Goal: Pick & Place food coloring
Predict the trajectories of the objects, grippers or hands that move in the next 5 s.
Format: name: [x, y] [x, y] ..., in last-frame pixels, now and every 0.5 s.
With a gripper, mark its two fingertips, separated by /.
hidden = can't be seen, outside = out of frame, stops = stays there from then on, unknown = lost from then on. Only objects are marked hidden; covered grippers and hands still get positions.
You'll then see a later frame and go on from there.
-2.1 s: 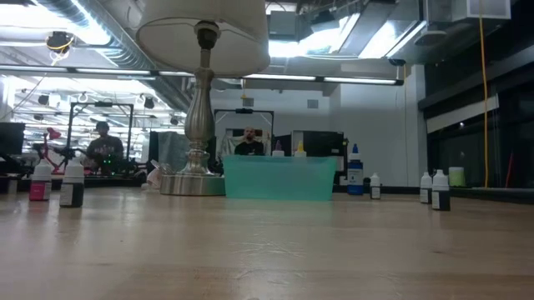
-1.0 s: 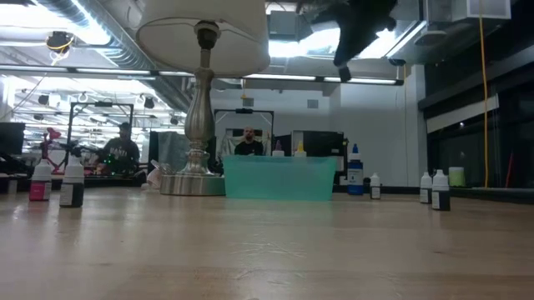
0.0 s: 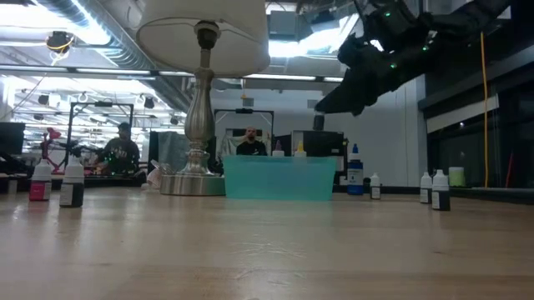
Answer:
dark food coloring bottle: [320, 117] [315, 140] [311, 162] [310, 178] [311, 189] stops
robot's left gripper: outside outside outside outside outside outside outside outside outside outside/[2, 196] [8, 202]/[37, 207]
robot's right gripper: [315, 110]/[315, 112] [304, 139]/[304, 141] [305, 161]/[304, 162] [308, 166]/[307, 167] [305, 164]/[305, 165] [279, 119]/[279, 124] [254, 4]/[252, 17] outside outside outside outside

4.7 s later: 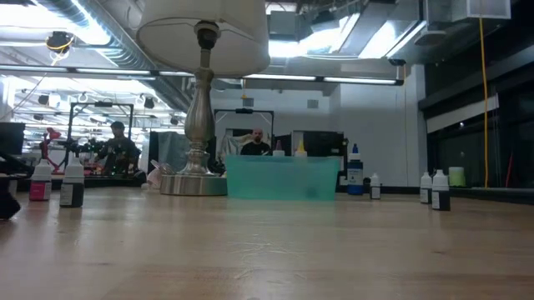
dark food coloring bottle: [73, 184] [73, 184] [73, 184] [74, 184] [84, 162] hidden hidden hidden hidden hidden hidden
robot's left gripper: outside/[16, 208] [20, 203]/[50, 208] [58, 196]/[91, 202] [67, 201]/[95, 204] [90, 184]/[98, 184] [89, 70]/[96, 63] outside outside outside outside outside

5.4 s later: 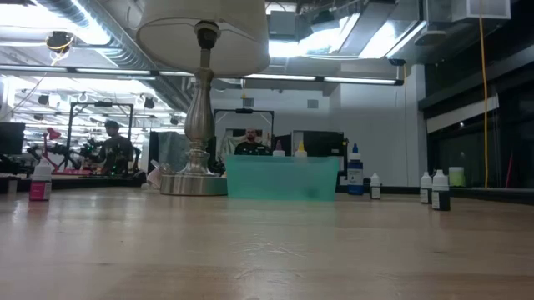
dark food coloring bottle: hidden hidden hidden hidden hidden hidden hidden [302, 60] [299, 78] [316, 65] [334, 53]
robot's right gripper: outside outside outside outside outside outside [313, 20]/[314, 23] [297, 58]/[298, 60] [288, 96]/[288, 97] [294, 104]/[294, 105] [326, 58]/[327, 61]

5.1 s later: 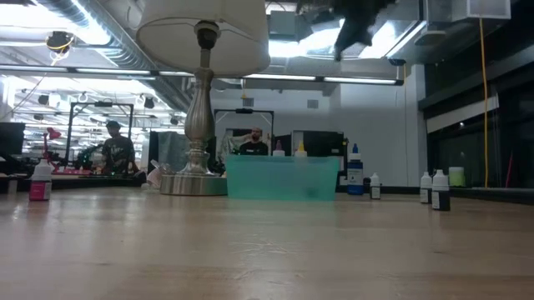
dark food coloring bottle: [337, 50] [340, 70] [343, 89] [312, 111] [298, 148] [297, 173] [299, 178] [302, 179] stops
robot's right gripper: [337, 48]/[338, 51] [376, 54]/[378, 56] [344, 85]/[345, 87] [313, 104]/[314, 106] [298, 138]/[298, 140] [295, 170]/[295, 171] [295, 177]/[296, 177] [299, 180]/[300, 180] [291, 162]/[291, 163] [286, 117]/[287, 121] [303, 30]/[304, 39]

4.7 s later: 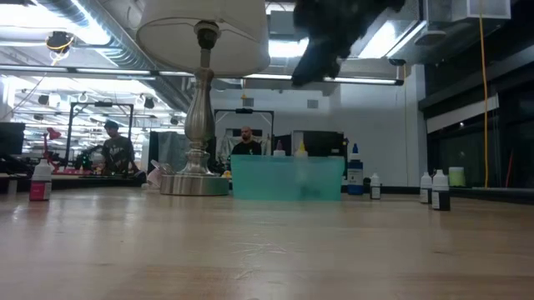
robot's left gripper: outside outside outside outside outside [8, 187]/[24, 186] [30, 190]/[49, 191] [33, 195]/[52, 196] [38, 195]/[56, 196] [35, 193]/[42, 192] [23, 167]/[26, 166]
robot's right gripper: [294, 78]/[294, 84] [310, 8]/[312, 20] outside/[309, 10] [304, 7]/[307, 18] [304, 7]/[306, 17] [304, 7]/[307, 17] [304, 8]/[307, 17] [304, 10]/[307, 18] [304, 11]/[307, 19] outside/[301, 6] outside

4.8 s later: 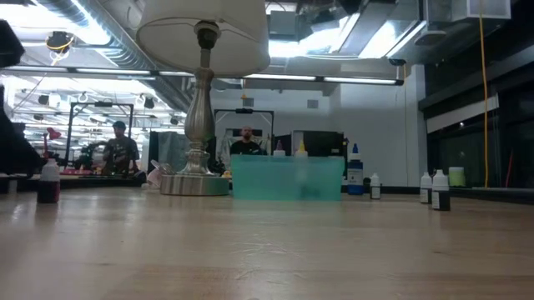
pink food coloring bottle: [49, 182] [49, 182] [49, 182] [49, 182] [56, 174] [60, 168] hidden hidden hidden hidden hidden
robot's left gripper: [39, 165]/[41, 164] [24, 168]/[28, 166] [46, 188]/[63, 185] [51, 195]/[66, 194] [60, 191]/[65, 191] [69, 158]/[73, 155] outside outside outside outside outside
robot's right gripper: outside outside [290, 4]/[293, 14] [290, 3]/[293, 14] [290, 3]/[293, 14] outside outside outside outside outside outside

